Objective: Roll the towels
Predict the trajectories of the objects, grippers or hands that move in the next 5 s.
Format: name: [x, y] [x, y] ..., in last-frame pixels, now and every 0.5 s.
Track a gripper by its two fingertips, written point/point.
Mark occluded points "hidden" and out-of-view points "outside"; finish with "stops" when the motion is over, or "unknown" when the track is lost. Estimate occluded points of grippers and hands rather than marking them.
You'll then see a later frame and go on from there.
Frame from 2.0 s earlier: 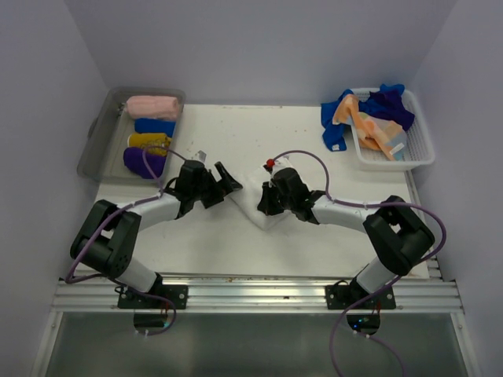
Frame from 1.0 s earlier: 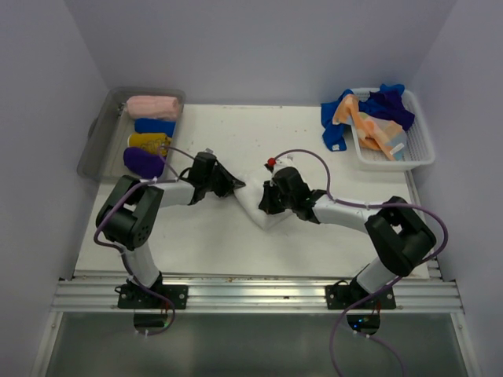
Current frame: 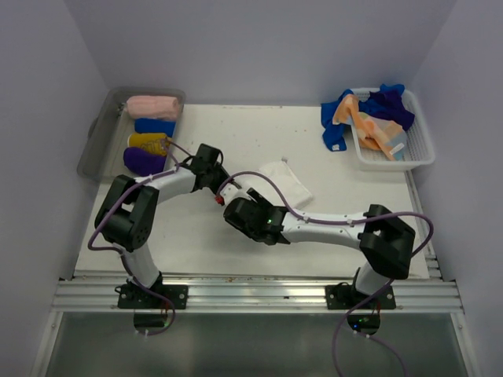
white towel: [272, 192] [272, 191] [271, 191] [268, 193] [264, 200] [263, 205] [263, 208] [263, 210] [261, 210] stops
robot's left gripper: [236, 192]/[239, 189] [236, 192]/[239, 189] [236, 192]/[238, 189] [227, 197]/[237, 188] [217, 192]/[232, 179] [226, 201]/[244, 188] [233, 199]/[249, 188] [245, 195]/[249, 192] [233, 201]/[238, 197] stops
robot's right gripper: [249, 220]/[263, 204] [251, 223]/[262, 206] [256, 215]/[260, 209] [254, 216]/[256, 214] [254, 215]/[258, 214] [251, 214]/[255, 214] [249, 216]/[253, 216] [250, 217]/[254, 217] [251, 210]/[270, 201] [238, 232]/[252, 214] [249, 221]/[252, 218]

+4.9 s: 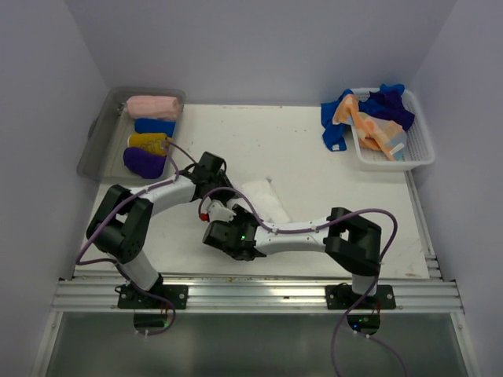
robot's left gripper: [234, 202]/[240, 198] [228, 204]/[245, 192] [228, 199]/[247, 185] [234, 201]/[253, 188] [248, 198]/[253, 195] [247, 201]/[253, 198] stops
robot's right gripper: [246, 226]/[255, 214] [255, 216]/[256, 215] [255, 214]/[257, 214] [254, 214]/[256, 214] [254, 215]/[264, 215] [273, 209]/[284, 210] [270, 211]/[272, 211] [268, 205]/[268, 205] [269, 204]/[269, 204] [272, 199]/[280, 199] [250, 197]/[274, 189]

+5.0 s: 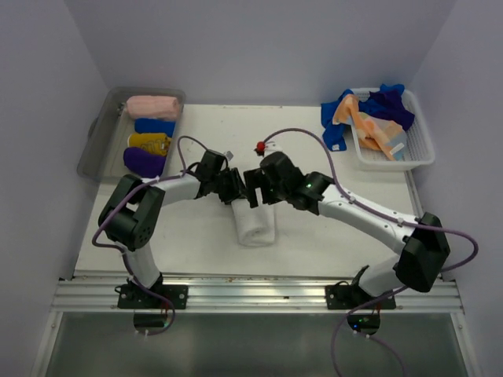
white towel: [255, 214] [255, 214] [255, 217] [253, 219] [249, 219] [246, 216] [245, 212] [244, 210] [244, 208] [246, 207] [249, 207]
robot's left gripper: [246, 202]/[252, 199] [246, 202]/[253, 199] [247, 203]/[253, 200] [236, 206]/[256, 197] [241, 216]/[257, 207] [250, 211]/[254, 208] [235, 204]/[240, 199] [234, 204]/[240, 198] [232, 202]/[238, 197] [226, 203]/[244, 190] [230, 200]/[248, 188]
robot's right gripper: [250, 197]/[274, 189] [239, 221]/[260, 211] [245, 221]/[251, 220] [249, 224]/[254, 225] [245, 225]/[249, 227] [238, 222]/[258, 223] [242, 209]/[268, 198] [230, 223]/[252, 205] [237, 217]/[245, 212] [246, 215]/[250, 214] [251, 216]/[255, 217]

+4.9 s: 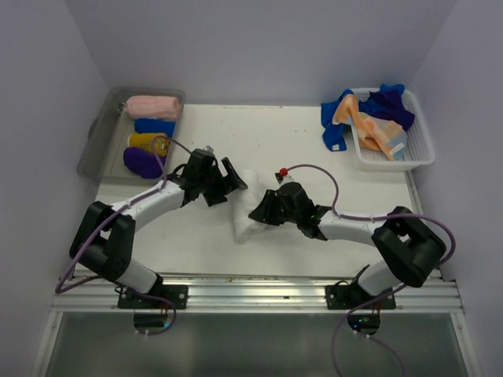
white towel: [249, 207] [251, 207] [252, 206] [252, 204] [238, 189] [190, 136] [150, 134] [145, 142] [139, 150] [134, 152] [133, 157]
robot's left gripper: [227, 198]/[246, 186] [238, 202]/[255, 191] [243, 203]/[260, 194] [253, 199]/[259, 196] [239, 185]/[246, 181] [194, 134]/[200, 128] [125, 129]/[127, 120] [128, 139]/[128, 131] [129, 154]/[129, 146] [124, 155]/[124, 147] [124, 160]/[124, 152]
robot's right gripper: [251, 216]/[255, 217] [253, 217]/[257, 219] [253, 218]/[256, 219] [254, 215]/[272, 219] [279, 201]/[301, 203] [281, 207]/[304, 210] [279, 212]/[303, 214] [276, 212]/[299, 214] stops

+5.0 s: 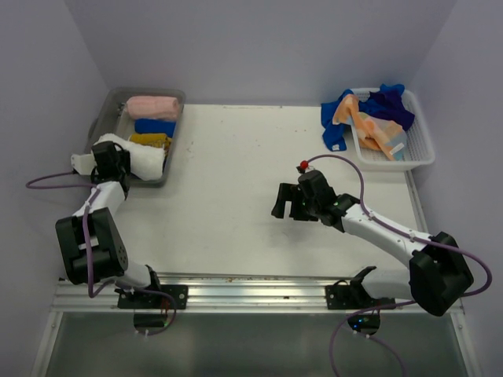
white towel: [133, 157] [135, 163] [136, 166] [137, 167] [136, 167] [136, 167] [136, 168] [134, 169] stops
robot's left gripper: [124, 161]/[124, 152] [125, 166]/[125, 157] [125, 173]/[126, 160] [124, 178]/[127, 158] [116, 171]/[123, 145] [120, 178]/[128, 153] [121, 178]/[134, 154] [134, 174]/[148, 150] [123, 156]/[138, 131] [108, 175]/[125, 153] [107, 186]/[126, 165]

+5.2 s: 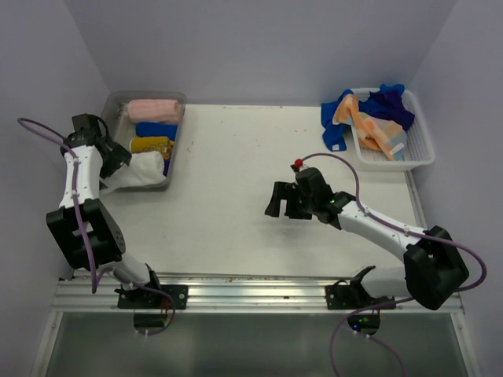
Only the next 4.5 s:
robot's left gripper: [107, 186]/[126, 165] [112, 178]/[131, 159] [119, 170]/[137, 152] [119, 173]/[138, 155] [129, 167]/[150, 150] [144, 179]/[163, 163] [138, 174]/[158, 157] [136, 145]/[155, 128] [146, 165]/[163, 149] [139, 156]/[159, 140]

